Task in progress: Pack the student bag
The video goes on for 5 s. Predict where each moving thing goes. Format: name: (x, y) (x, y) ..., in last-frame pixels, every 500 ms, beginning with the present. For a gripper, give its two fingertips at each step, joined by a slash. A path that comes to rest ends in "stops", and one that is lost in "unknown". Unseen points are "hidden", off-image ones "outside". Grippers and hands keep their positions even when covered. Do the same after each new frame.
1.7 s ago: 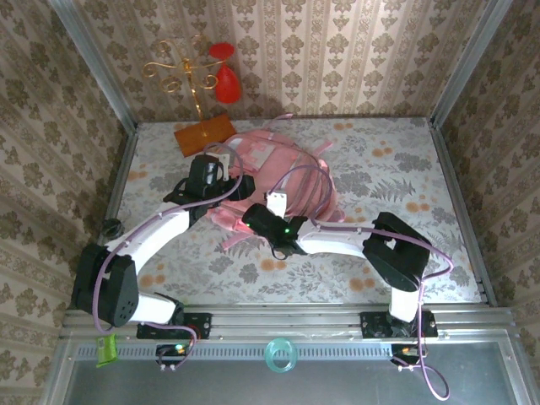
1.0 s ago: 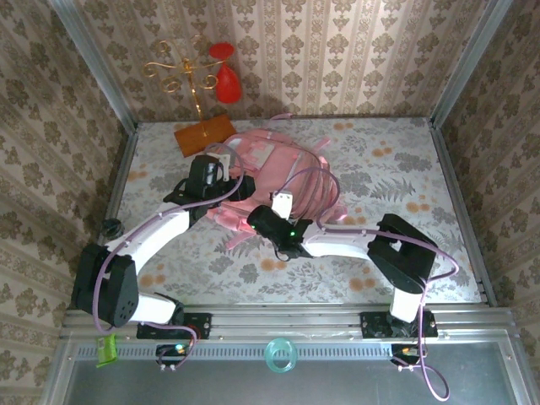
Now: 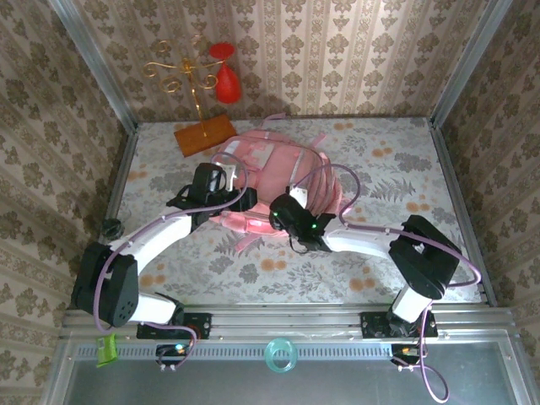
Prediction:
pink backpack: (274, 183) (274, 183) (274, 183) (274, 183) (274, 183) (273, 184) (269, 184) (265, 185) (263, 185) (261, 187) (259, 190)
robot's left gripper: (239, 193)/(255, 194) (241, 194)/(256, 195) (254, 191)/(269, 192) (259, 192)/(269, 192) (264, 192)/(264, 192) (259, 193)/(259, 193) (238, 180)/(253, 185) (281, 203)/(286, 223) (290, 208)/(290, 210) (277, 212)/(277, 214) (267, 216)/(267, 219)
robot's right gripper: (277, 212)/(284, 213) (276, 214)/(278, 214) (279, 214)/(279, 214) (278, 214)/(279, 214) (294, 215)/(294, 215) (306, 209)/(306, 209) (297, 214)/(298, 214) (295, 217)/(295, 217) (300, 216)/(300, 216) (310, 204)/(310, 204) (310, 201)/(310, 201)

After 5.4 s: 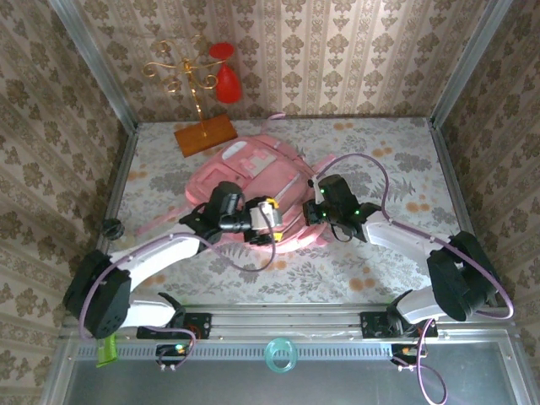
pink backpack: (257, 192) (257, 192) (256, 192) (256, 192) (254, 194) (254, 198) (254, 200) (256, 204) stops
robot's left gripper: (277, 207)/(280, 232) (286, 203)/(291, 221) (289, 213)/(289, 213) (288, 212)/(289, 213) (272, 212)/(273, 213) (266, 209)/(273, 227) (287, 211)/(288, 213) (275, 217)/(275, 218) (270, 220)/(270, 221) (284, 206)/(285, 228) (191, 168)/(222, 177)
robot's right gripper: (305, 208)/(306, 208) (305, 208)/(305, 208) (303, 211)/(305, 211) (300, 213)/(304, 213) (306, 208)/(306, 208) (303, 211)/(303, 211) (301, 219)/(301, 219) (302, 213)/(303, 213) (298, 209)/(298, 209) (323, 195)/(340, 194) (369, 188)/(400, 192)

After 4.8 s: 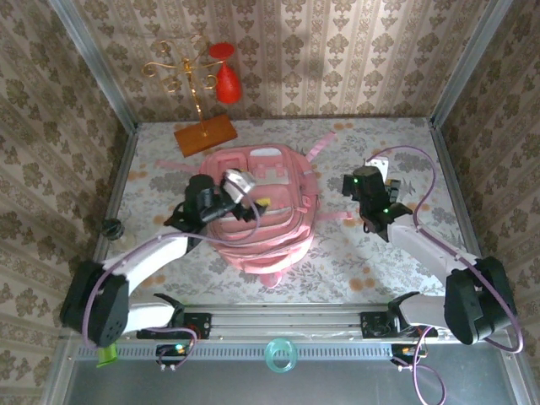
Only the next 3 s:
robot's left gripper: (250, 175)/(268, 197) (155, 193)/(186, 193) (161, 195)/(191, 196) (165, 191)/(194, 192) stops
robot's right gripper: (355, 178)/(387, 182) (373, 188)/(404, 192) (367, 190)/(397, 193) (367, 185)/(397, 188) stops

